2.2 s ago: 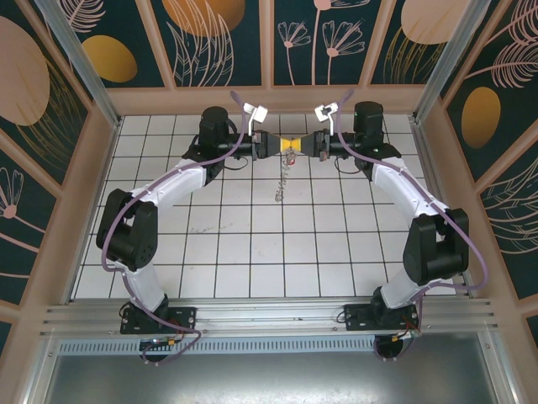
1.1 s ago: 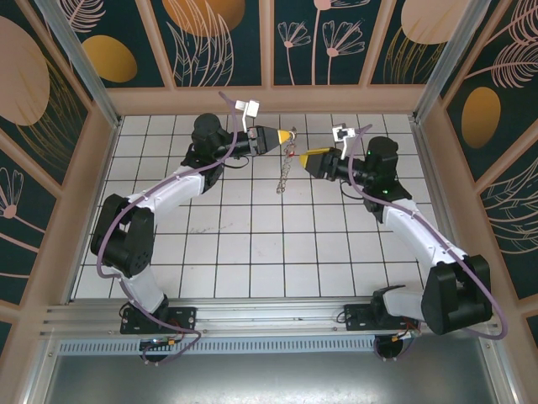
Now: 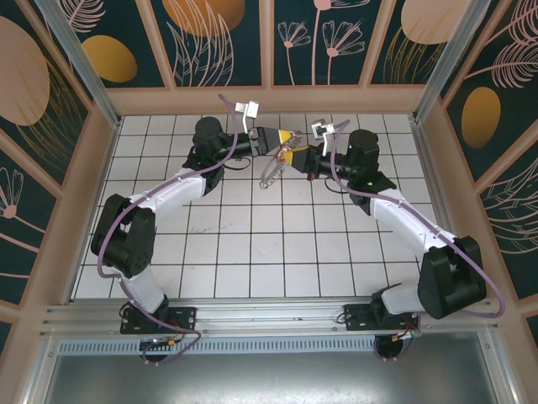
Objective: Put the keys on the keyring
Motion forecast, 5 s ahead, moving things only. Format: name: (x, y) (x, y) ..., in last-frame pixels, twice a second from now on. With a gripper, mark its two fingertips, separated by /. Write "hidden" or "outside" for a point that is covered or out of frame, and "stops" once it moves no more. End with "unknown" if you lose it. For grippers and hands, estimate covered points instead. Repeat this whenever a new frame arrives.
large metal keyring with small rings: (280, 160) (284, 158) (281, 157) (283, 157) (287, 162) (284, 159) (282, 158) (283, 160) (285, 162) (297, 159) (301, 159)
key with red tag: (286, 153) (291, 152) (288, 148) (289, 150) (290, 151) (290, 151) (286, 151) (288, 151) (289, 151) (302, 149) (308, 151)
robot's left gripper: (288, 134)/(288, 134) (287, 132)/(287, 132) (285, 133)/(285, 133) (285, 132)/(285, 133) (285, 133)/(285, 133) (285, 132)/(285, 133) (285, 133)/(285, 133) (285, 133)/(285, 133) (285, 133)/(285, 133) (283, 133)/(285, 134) (278, 119)/(282, 123)
robot's right gripper: (285, 154)/(285, 154) (284, 160)/(289, 157) (305, 136)/(309, 136) (299, 130)/(301, 131) (294, 130)/(296, 131) (290, 132)/(292, 133) (291, 132)/(293, 133) (294, 130)/(296, 132) (289, 135)/(290, 135) (297, 137)/(297, 137) (304, 142)/(304, 142)

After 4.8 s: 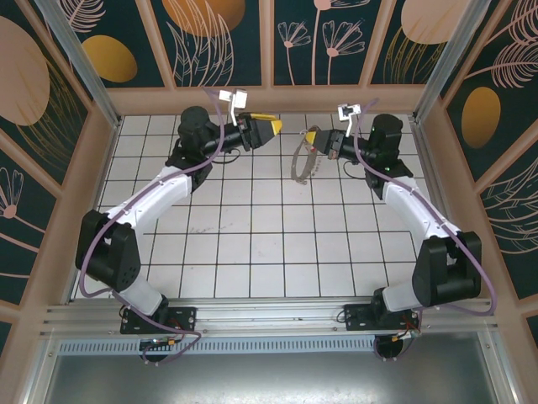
large metal keyring with small rings: (306, 156) (295, 164) (283, 172) (295, 169) (296, 177) (293, 163) (290, 162) (287, 161) (294, 160) stops
key with red tag: (312, 148) (303, 156) (293, 163) (294, 161) (293, 162) (298, 156) (297, 155) (297, 154) (301, 154) (296, 149) (294, 147)
robot's left gripper: (274, 119)/(280, 123) (283, 132)/(286, 134) (290, 143)/(292, 145) (294, 148)/(295, 149) (295, 146)/(295, 146) (296, 139)/(296, 139) (298, 137)/(298, 137) (298, 136)/(298, 137) (297, 137)/(297, 137) (293, 133)/(293, 134) (292, 130)/(292, 130)
robot's right gripper: (307, 135)/(307, 135) (302, 148)/(302, 148) (298, 149)/(298, 149) (297, 149)/(297, 149) (299, 147)/(302, 145) (309, 157)/(314, 154) (295, 159)/(299, 156) (289, 156)/(289, 156) (293, 159)/(296, 156) (314, 137)/(318, 136) (306, 129)/(308, 130)

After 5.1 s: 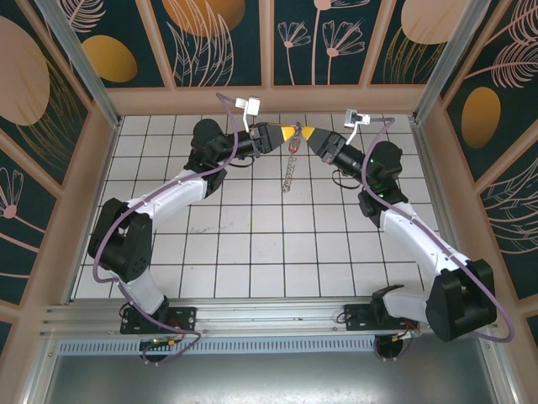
large metal keyring with small rings: (292, 158) (293, 159) (295, 161) (296, 162) (297, 162) (296, 162) (295, 164) (296, 165) (297, 166) (299, 168) (298, 170)
key with red tag: (293, 146) (295, 148) (296, 149) (299, 149) (301, 150) (299, 151) (299, 153) (302, 155) (301, 157) (303, 160) (305, 160)
robot's left gripper: (292, 130)/(292, 130) (292, 130)/(292, 130) (293, 130)/(293, 131) (297, 132)/(297, 132) (299, 135)/(300, 135) (300, 136)/(300, 136) (300, 137)/(300, 137) (300, 137)/(300, 137) (301, 137)/(301, 137) (302, 141)/(302, 142) (304, 143)/(304, 143)
robot's right gripper: (304, 129)/(306, 130) (298, 129)/(300, 129) (297, 130)/(299, 130) (320, 147)/(323, 146) (300, 164)/(306, 160) (295, 158)/(300, 154) (298, 157)/(298, 157) (302, 160)/(302, 160) (308, 173)/(316, 164) (305, 173)/(315, 163) (299, 165)/(308, 156)

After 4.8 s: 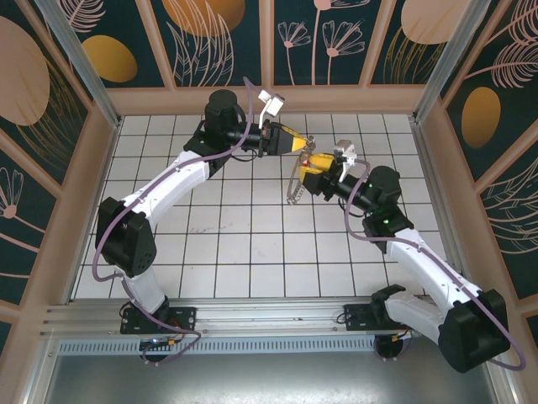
key with red tag: (305, 162) (304, 159) (308, 158) (313, 162) (315, 158) (315, 157) (315, 156) (315, 155) (315, 152) (314, 149) (314, 147)
robot's left gripper: (304, 142)/(304, 142) (305, 144)/(305, 144) (305, 145)/(305, 146) stops
robot's right gripper: (300, 167)/(310, 158) (297, 162)/(304, 154) (303, 161)/(303, 161) (310, 164)/(310, 164) (313, 160)/(313, 160) (309, 153)/(309, 153) (312, 154)/(312, 154) (314, 157)/(314, 157) (310, 150)/(310, 150) (315, 153)/(315, 153) (314, 160)/(314, 160)

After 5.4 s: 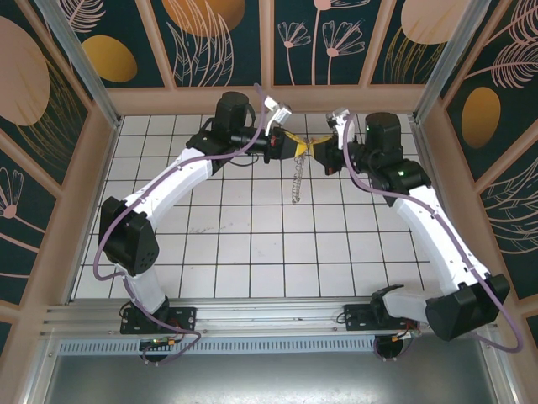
large metal keyring with small rings: (299, 173) (303, 166) (310, 157) (307, 155) (298, 147) (277, 168) (266, 177) stops
key with red tag: (314, 146) (311, 141) hidden hidden hidden hidden hidden (241, 199) stops
robot's left gripper: (304, 147)/(304, 147) (300, 144)/(301, 144) (288, 146)/(293, 153) (253, 129)/(263, 134) (239, 126)/(250, 128) (238, 127)/(249, 129) (239, 128)/(250, 127) (240, 127)/(250, 126) (236, 127)/(253, 125) (175, 141)/(205, 139) (142, 195)/(173, 188)
robot's right gripper: (312, 145)/(312, 145) (308, 142)/(308, 142) (317, 133)/(317, 133) (313, 138)/(313, 138) (298, 138)/(298, 138) (264, 178)/(264, 178) (249, 197)/(249, 197) (229, 205)/(240, 208) (264, 191)/(281, 195) (364, 159)/(388, 173) (387, 180)/(414, 194)

